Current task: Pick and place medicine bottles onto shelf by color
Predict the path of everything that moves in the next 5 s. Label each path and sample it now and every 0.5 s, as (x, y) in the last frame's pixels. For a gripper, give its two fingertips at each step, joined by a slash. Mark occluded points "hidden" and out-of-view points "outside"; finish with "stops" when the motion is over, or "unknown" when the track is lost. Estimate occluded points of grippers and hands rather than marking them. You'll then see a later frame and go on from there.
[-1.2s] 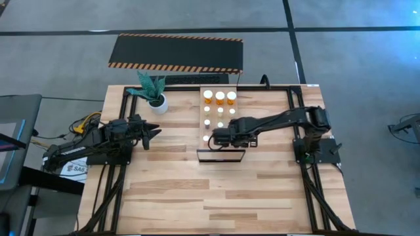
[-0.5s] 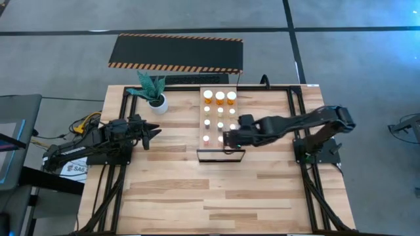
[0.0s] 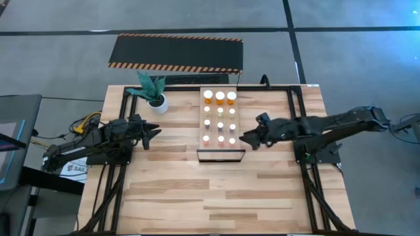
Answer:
robot's right gripper: (238, 137)/(243, 133) (248, 138)/(246, 129) (258, 137)/(254, 127) (257, 133)/(255, 124) (256, 121)/(257, 113) (254, 124)/(255, 116) (254, 133)/(256, 126) (255, 136)/(258, 129) stops

